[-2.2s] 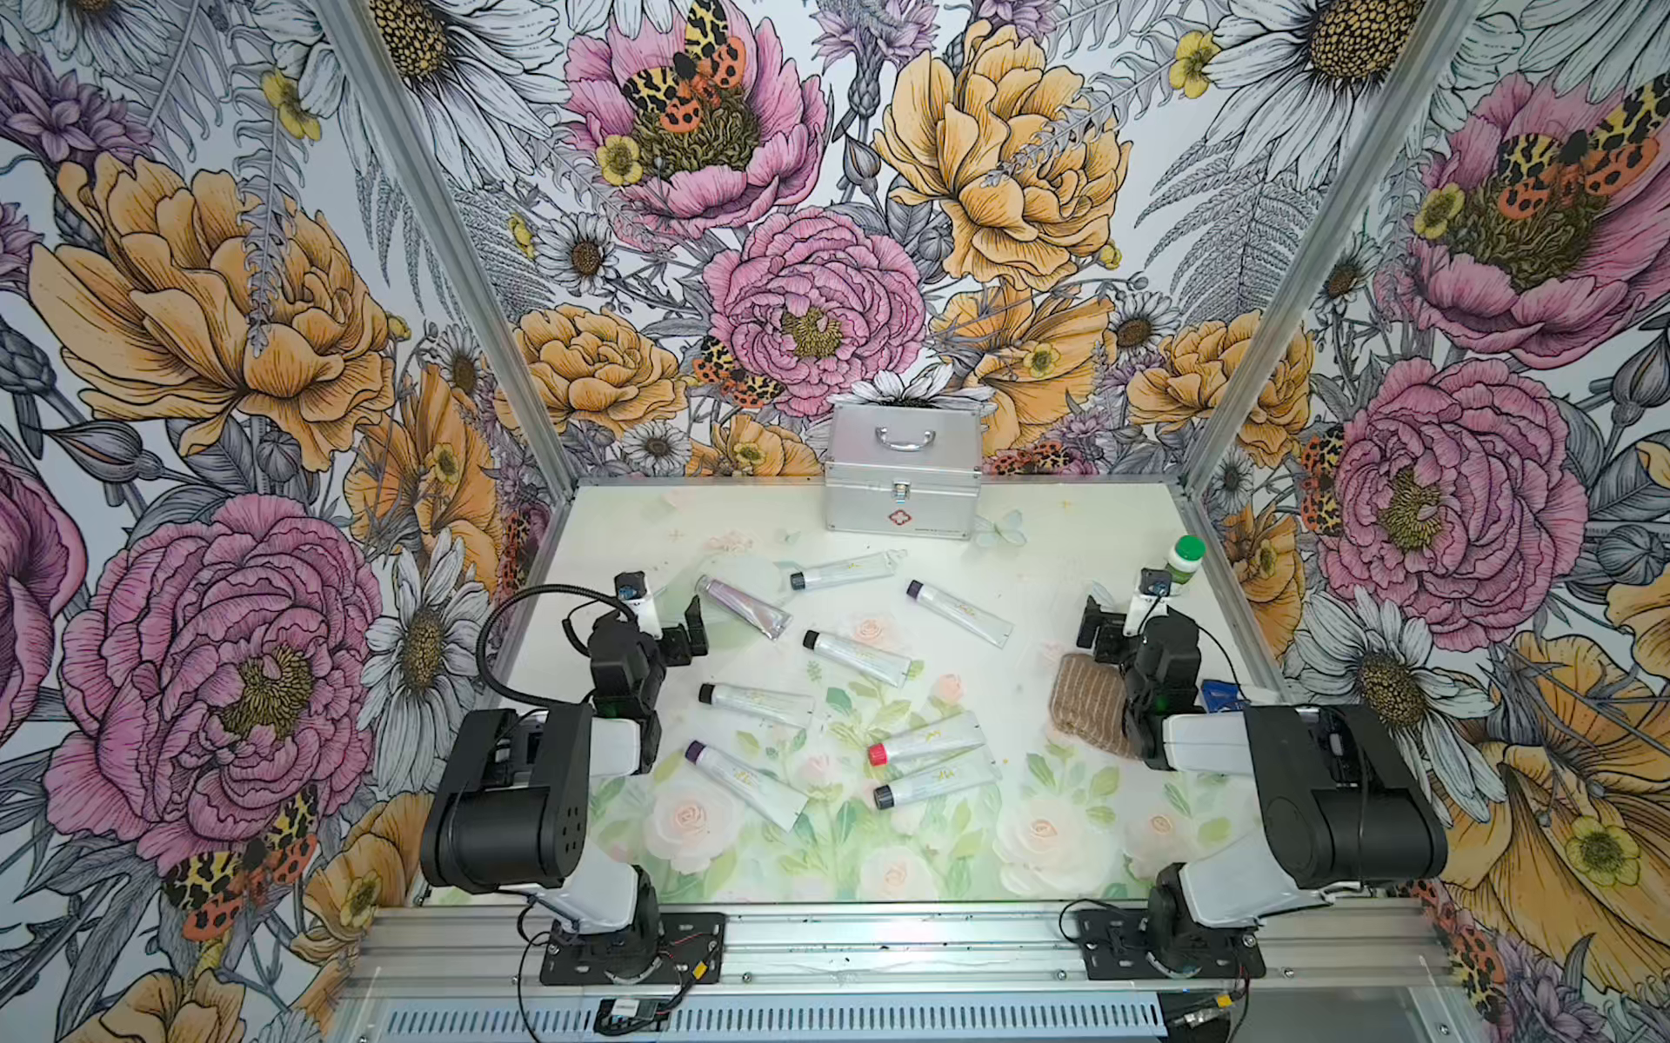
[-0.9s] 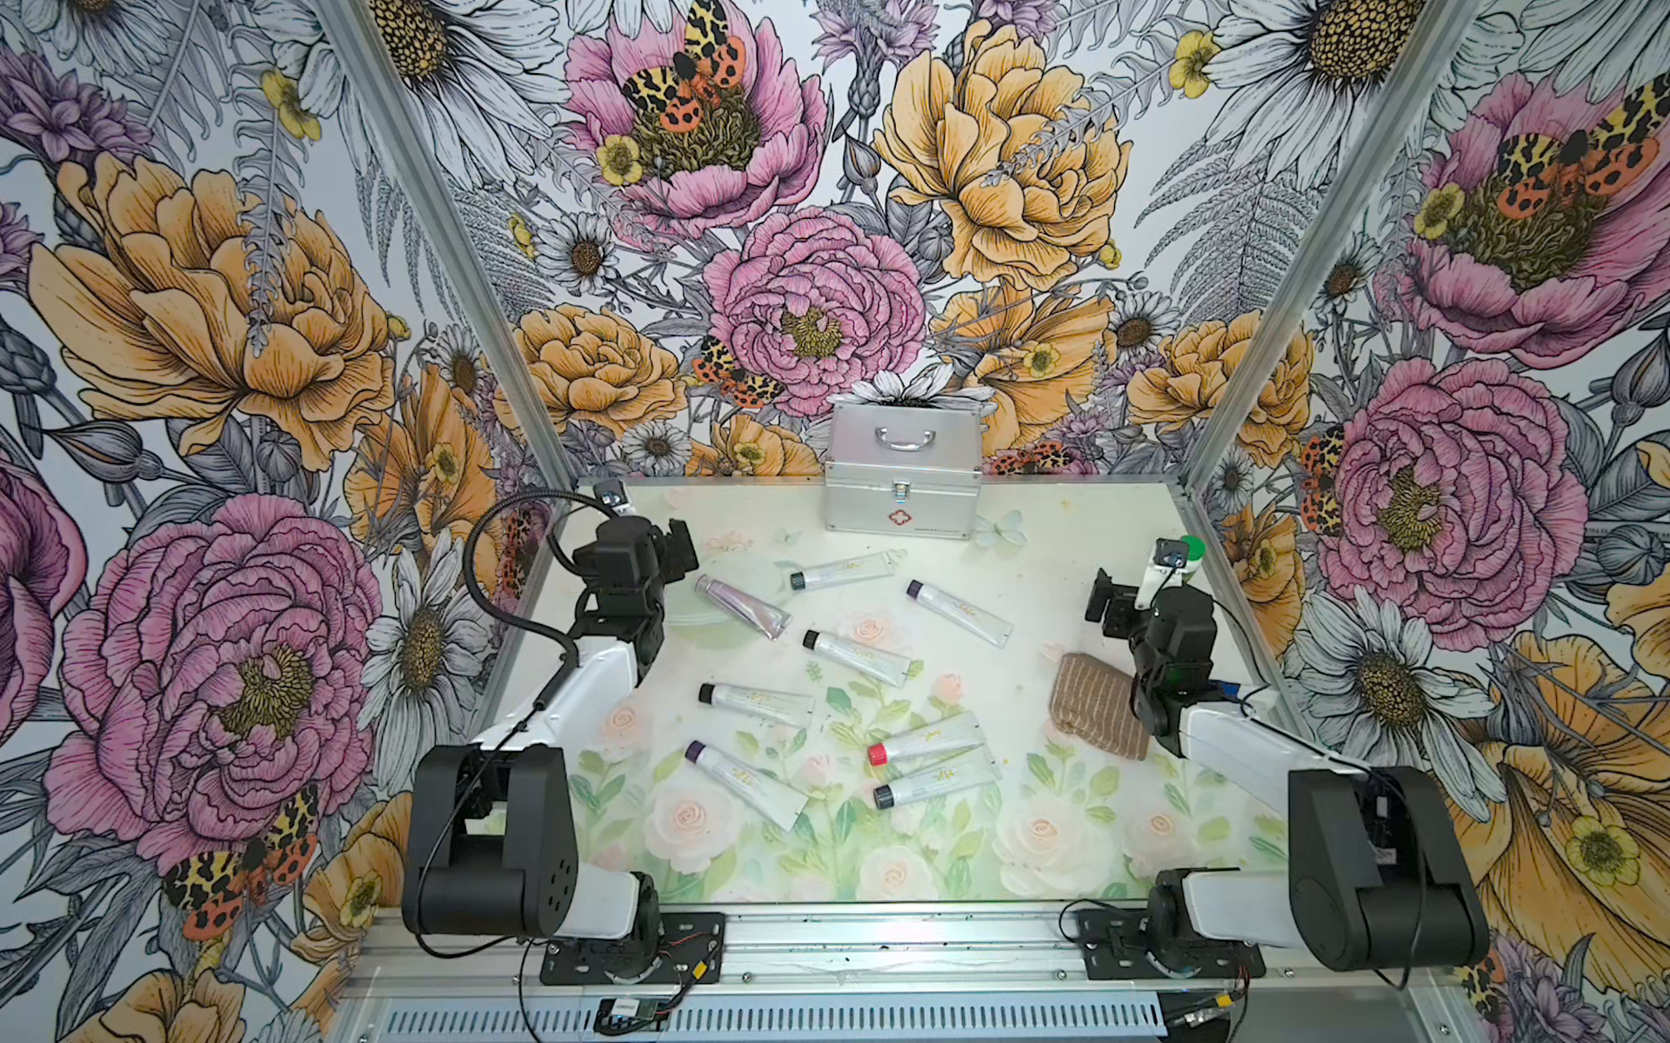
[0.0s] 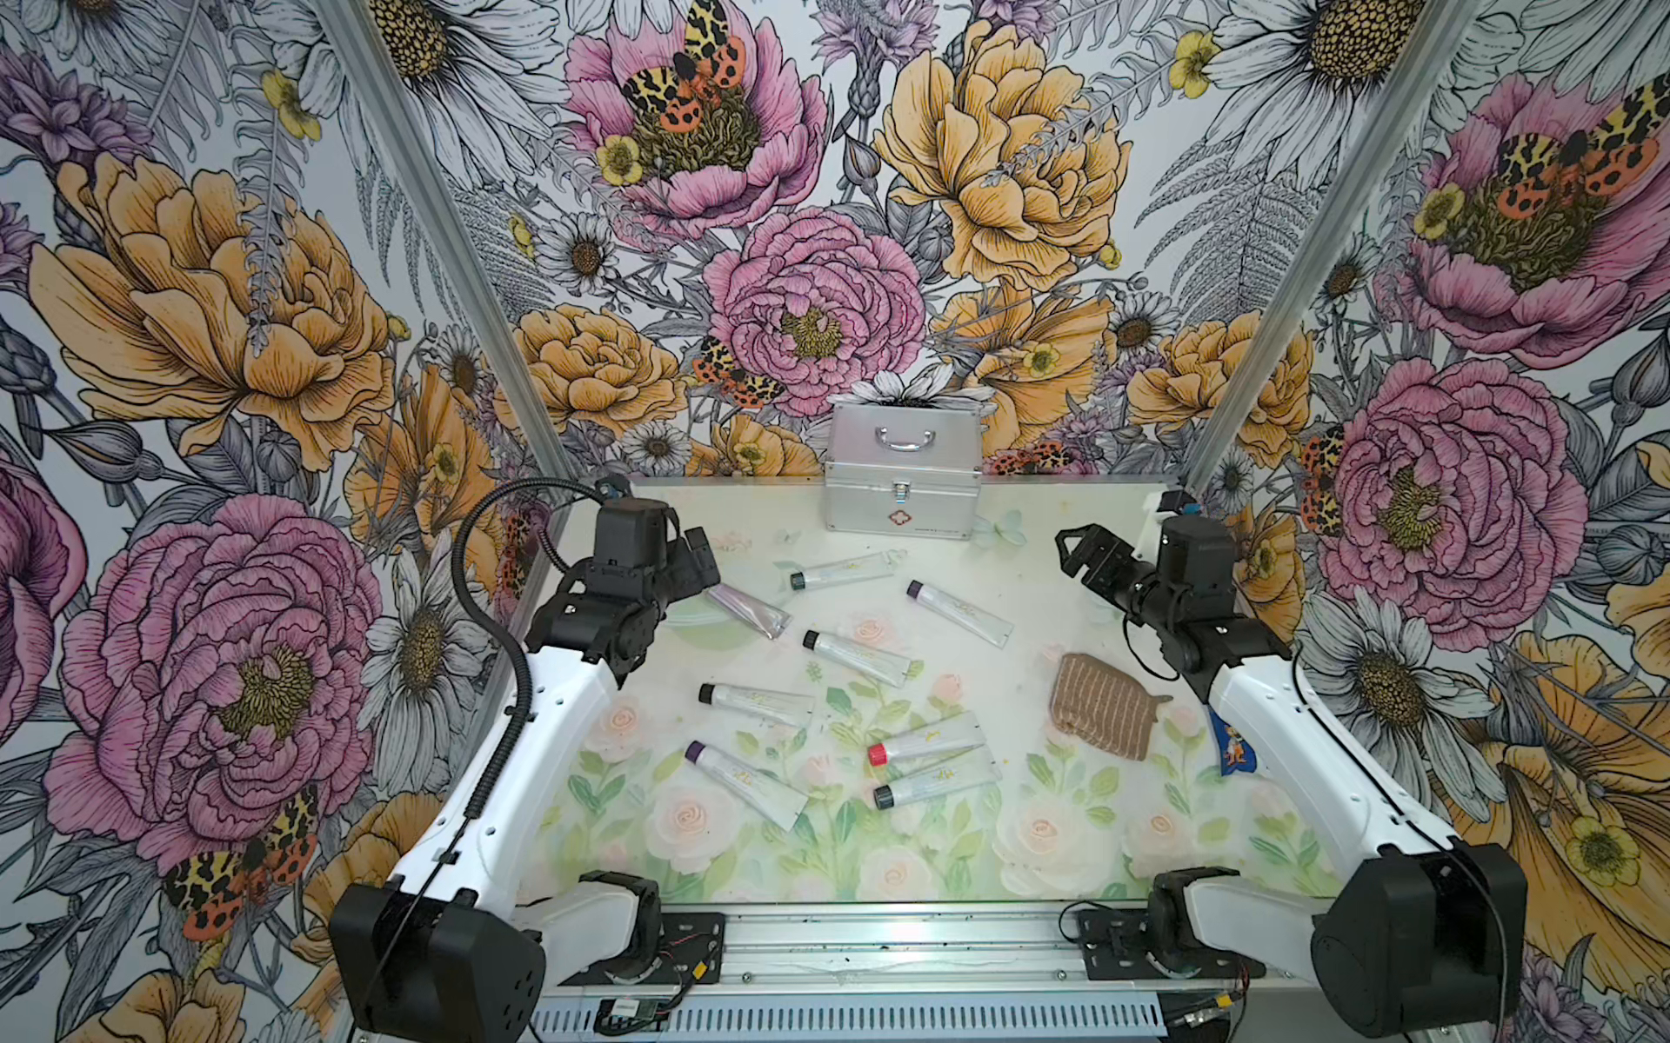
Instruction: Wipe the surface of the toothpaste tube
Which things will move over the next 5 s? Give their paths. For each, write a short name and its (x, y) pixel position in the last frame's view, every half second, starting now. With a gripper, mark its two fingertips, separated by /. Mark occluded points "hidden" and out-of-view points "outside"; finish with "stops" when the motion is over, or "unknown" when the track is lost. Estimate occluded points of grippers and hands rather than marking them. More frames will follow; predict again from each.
white tube with red cap: (926, 741) (926, 741) (926, 741) (926, 741) (926, 741) (934, 729) (949, 718) (960, 711) stops
left gripper: (715, 574)/(702, 537) (834, 728)/(841, 683) (891, 793)/(914, 752) (896, 782)/(922, 747) (898, 777)/(924, 743) (903, 769)/(928, 738) (925, 756)/(950, 725) (932, 756)/(956, 724) (917, 765)/(940, 734) (907, 767)/(931, 737) (910, 777)/(936, 744)
right gripper: (1065, 568)/(1062, 535) (1020, 622)/(1014, 591) (1030, 638)/(1024, 609) (1045, 633)/(1037, 604) (1052, 631)/(1044, 602) (1052, 633)/(1044, 604) (1051, 637)/(1043, 609) (1049, 639)/(1041, 610) (1049, 639)/(1041, 610) (1049, 644)/(1040, 615) (1051, 662)/(1042, 634)

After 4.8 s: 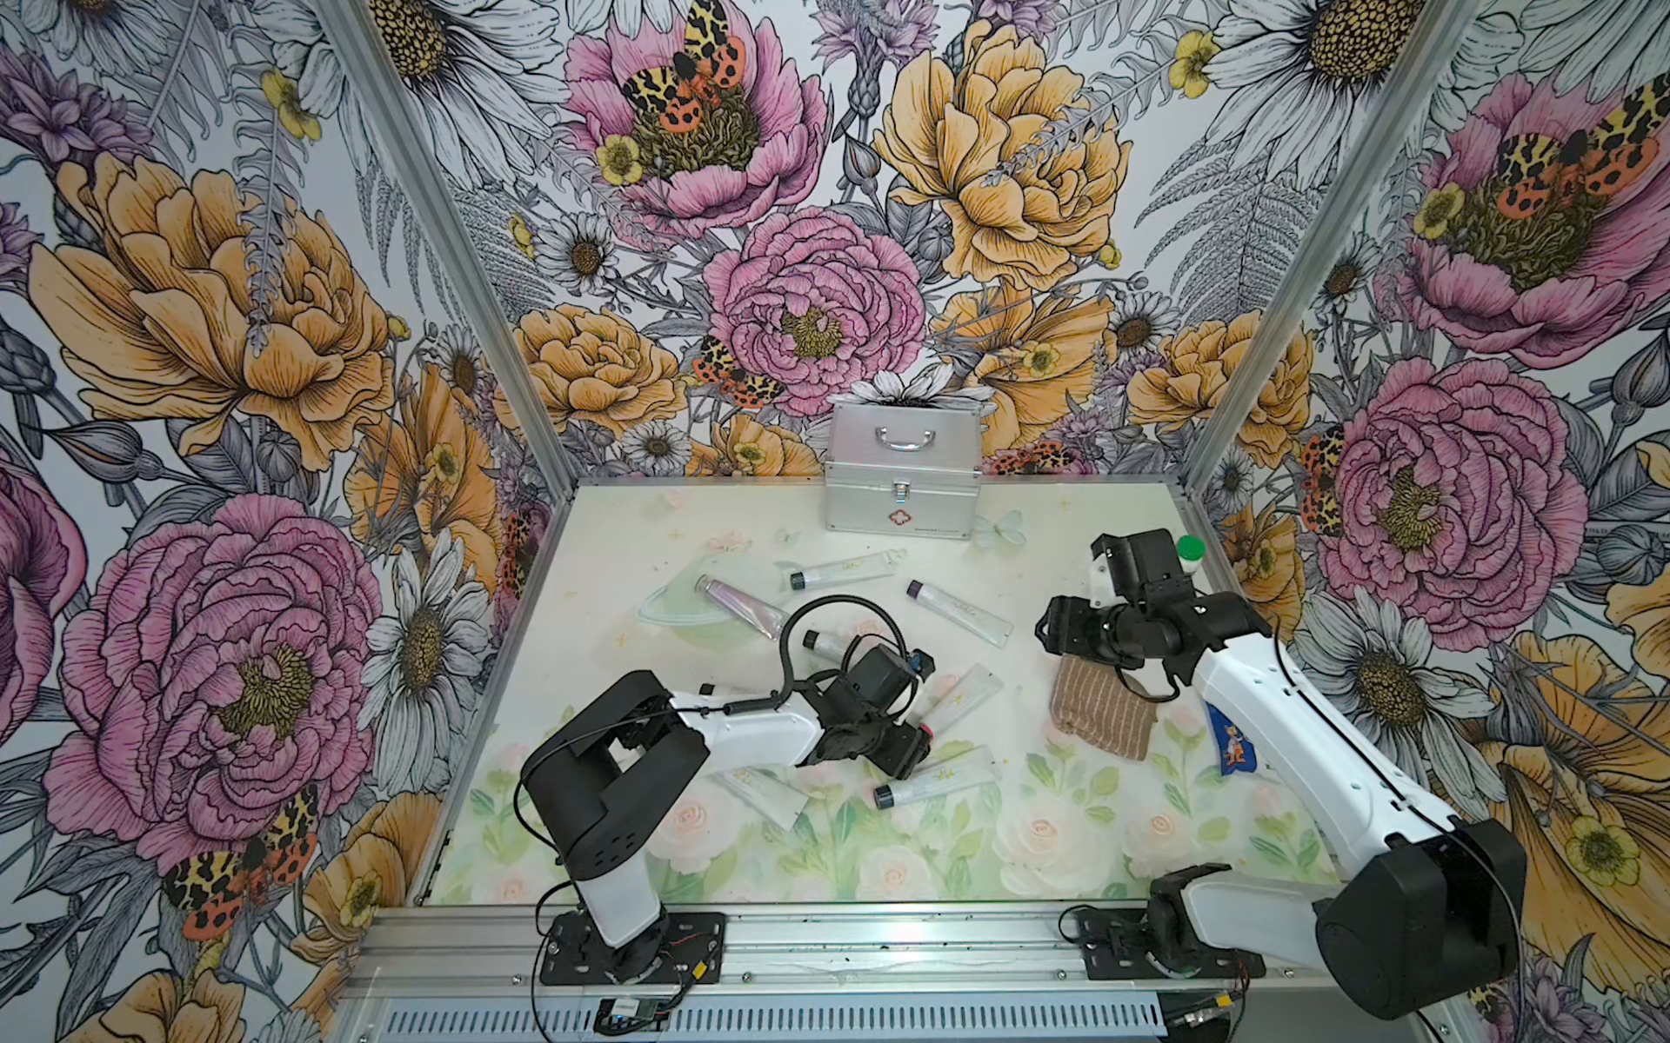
white tube with red cap: (958, 707) (958, 707) (958, 707) (965, 708) (997, 714) stops
brown striped cloth: (1104, 704) (1104, 704) (1104, 704) (1104, 704) (1103, 704) (1101, 704) (1089, 701) (1044, 687) (1025, 684) (1053, 687) (1030, 695)
left gripper: (900, 774)/(926, 743) (924, 780)/(950, 746) (908, 777)/(934, 741) (915, 775)/(942, 742) (945, 780)/(971, 746) stops
right gripper: (1049, 652)/(1039, 623) (1054, 678)/(1046, 649) (1059, 678)/(1052, 649) (1057, 682)/(1052, 652) (1050, 702)/(1053, 668) (1055, 715)/(1057, 682) (1052, 706)/(1053, 685) (1018, 691)/(1021, 671) (1003, 694)/(1006, 673) (1025, 695)/(1028, 674) (1006, 706)/(1009, 685)

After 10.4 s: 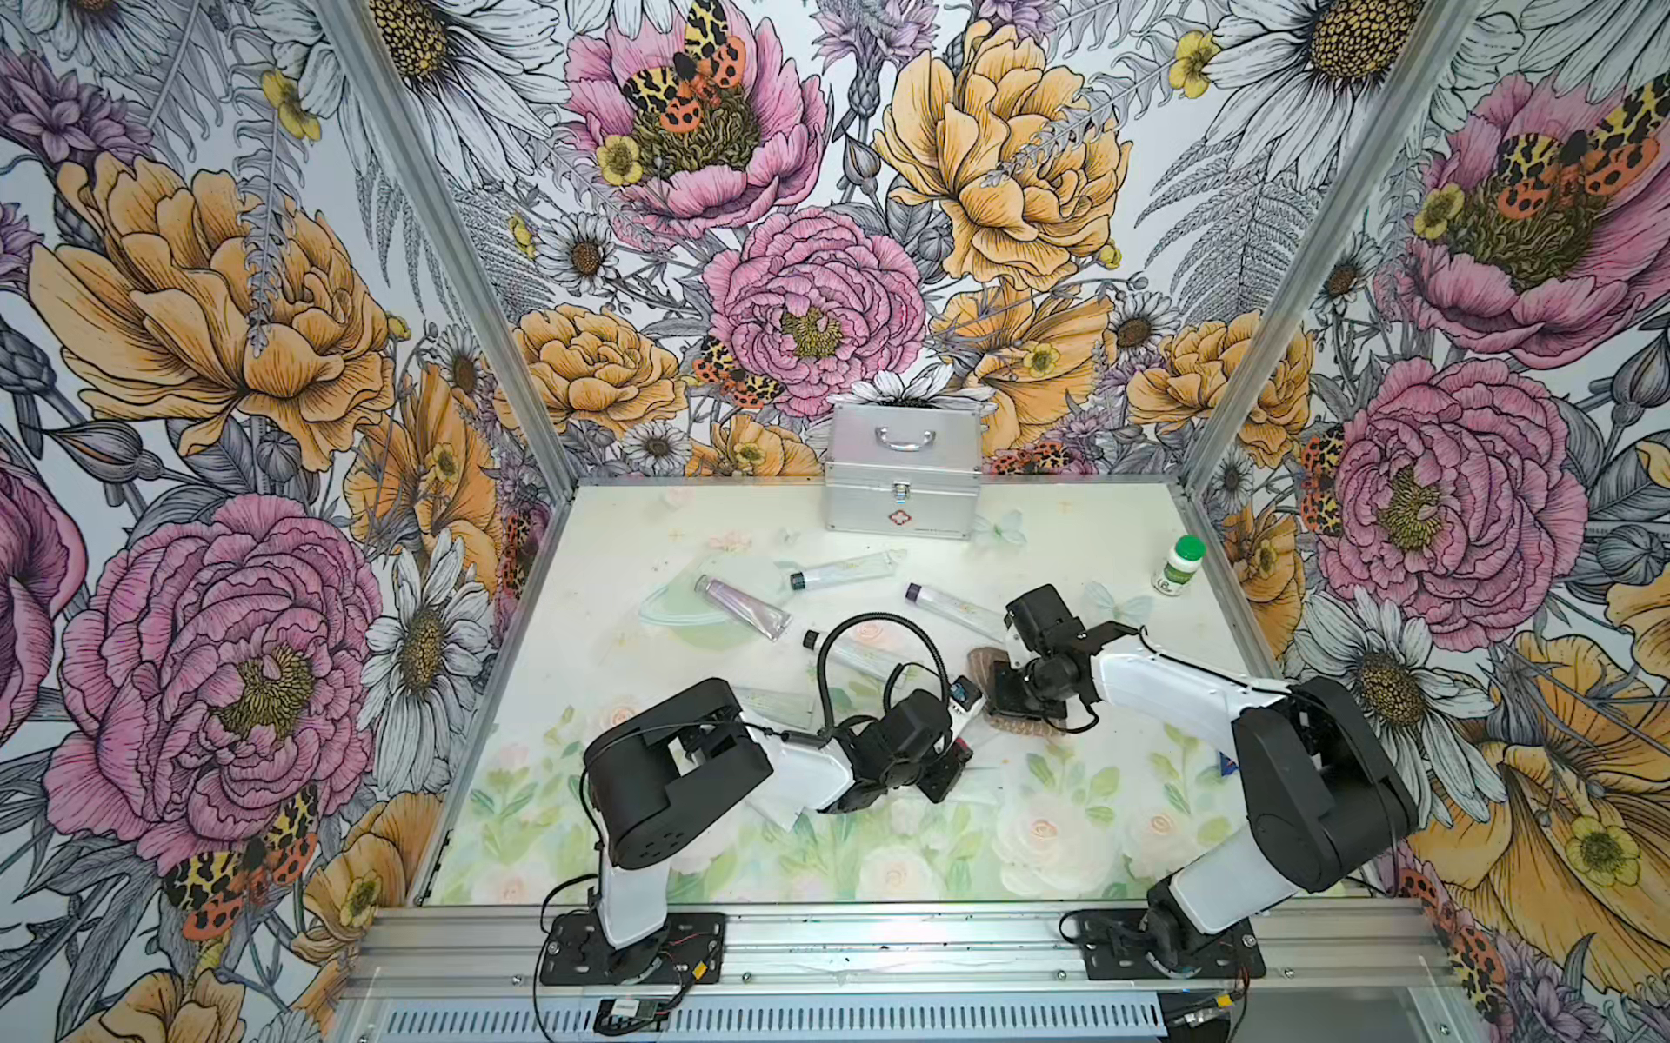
white tube with red cap: (994, 717) (992, 716) (990, 715) (989, 714) (1001, 701) (1033, 677) (1068, 656) stops
brown striped cloth: (1015, 694) (1032, 694) (1045, 697) (1070, 708) (1101, 742) (1104, 754) (1104, 754) (1103, 753) (1091, 740) stops
left gripper: (942, 787)/(968, 754) (939, 786)/(965, 752) (936, 784)/(962, 750) (934, 781)/(960, 747) (948, 764)/(974, 730) (986, 731)/(1012, 700) (1019, 713)/(1045, 682) (1021, 713)/(1048, 681) (930, 702)/(956, 663) (911, 793)/(937, 751) (900, 834)/(929, 793)
right gripper: (989, 704)/(992, 683) (1004, 704)/(1006, 683) (1015, 707)/(1017, 686) (1036, 715)/(1038, 694) (1062, 745)/(1065, 724) (1065, 756)/(1067, 735) (1065, 756)/(1067, 735) (1064, 755)/(1067, 735) (1054, 745)/(1057, 724) stops

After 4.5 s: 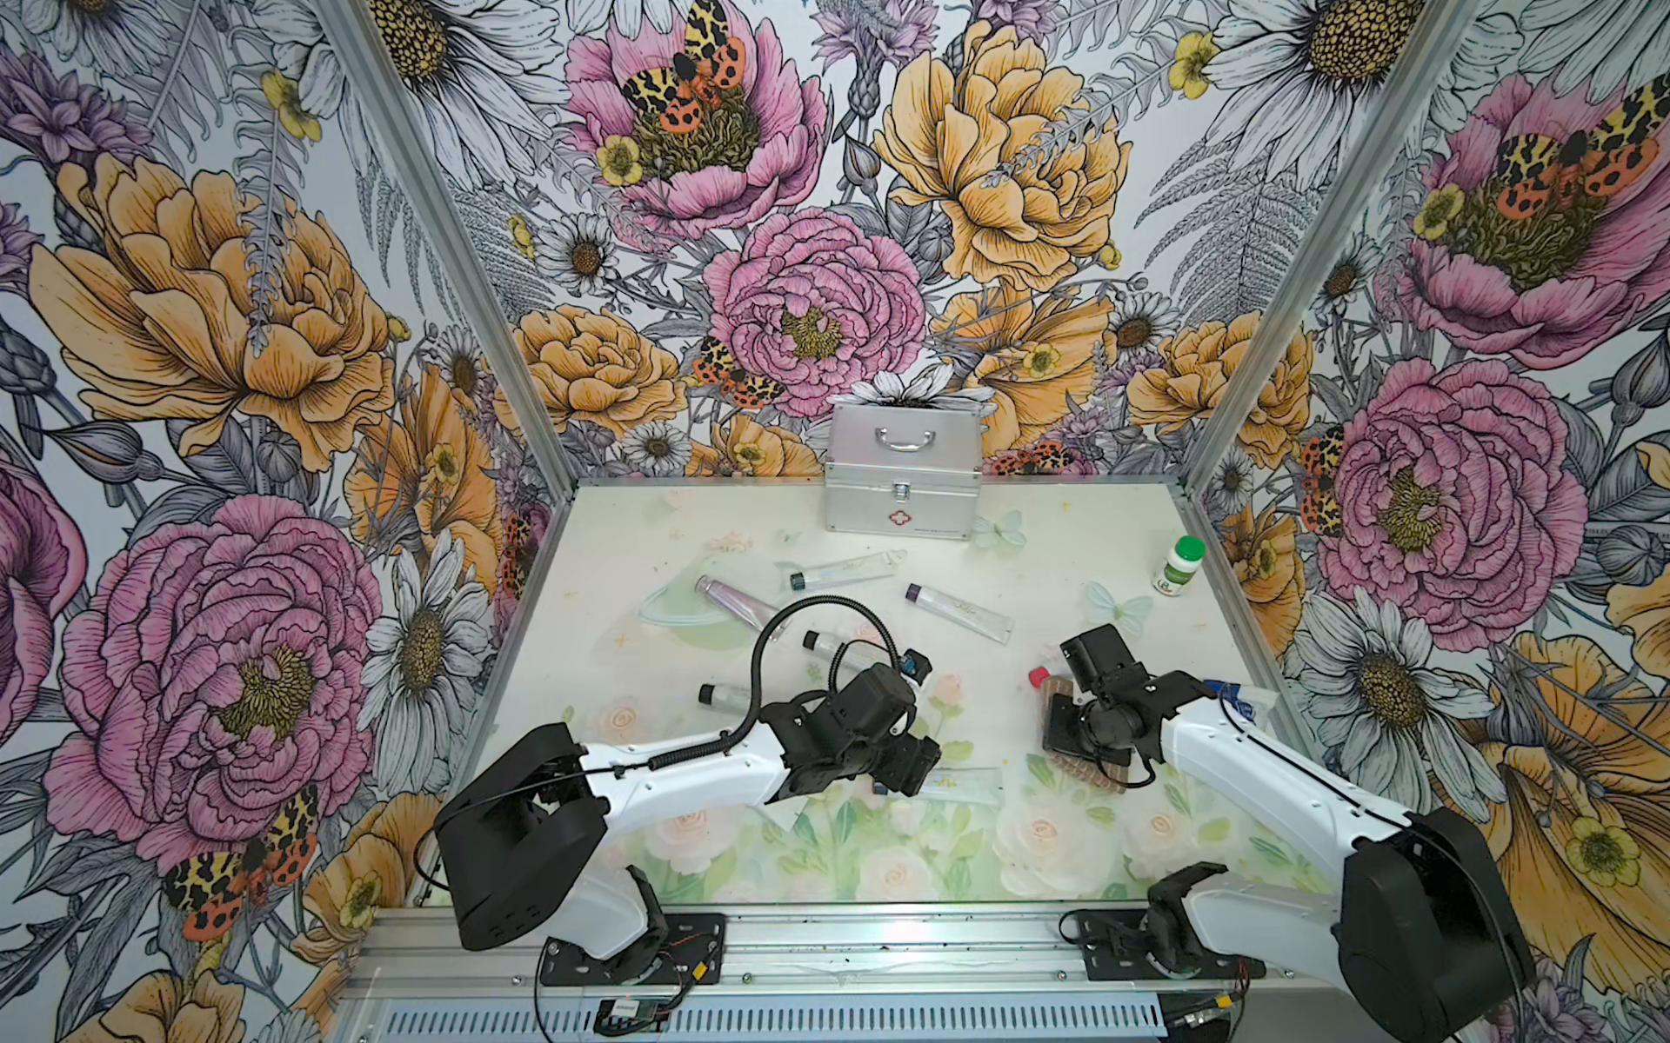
white tube with dark cap: (937, 785) (939, 782) (942, 775) (956, 763) (960, 747) (958, 749) (958, 752) stops
brown striped cloth: (1088, 733) (1088, 733) (1088, 733) (1088, 733) (1081, 730) (1055, 718) (1015, 716) (990, 725) stops
left gripper: (911, 793)/(937, 751) (900, 834)/(929, 793) (896, 837)/(922, 800) (917, 823)/(943, 787) (919, 815)/(945, 781) (912, 823)/(938, 787) (910, 828)/(936, 792) (911, 831)/(937, 794) stops
right gripper: (1052, 738)/(1054, 717) (1052, 738)/(1054, 717) (1052, 738)/(1054, 717) (1052, 738)/(1054, 717) (1047, 735)/(1049, 714) (1029, 723)/(1032, 702) (994, 723)/(997, 702) (967, 734)/(970, 714) (966, 724)/(969, 703) (971, 733)/(974, 712) (977, 735)/(979, 714)

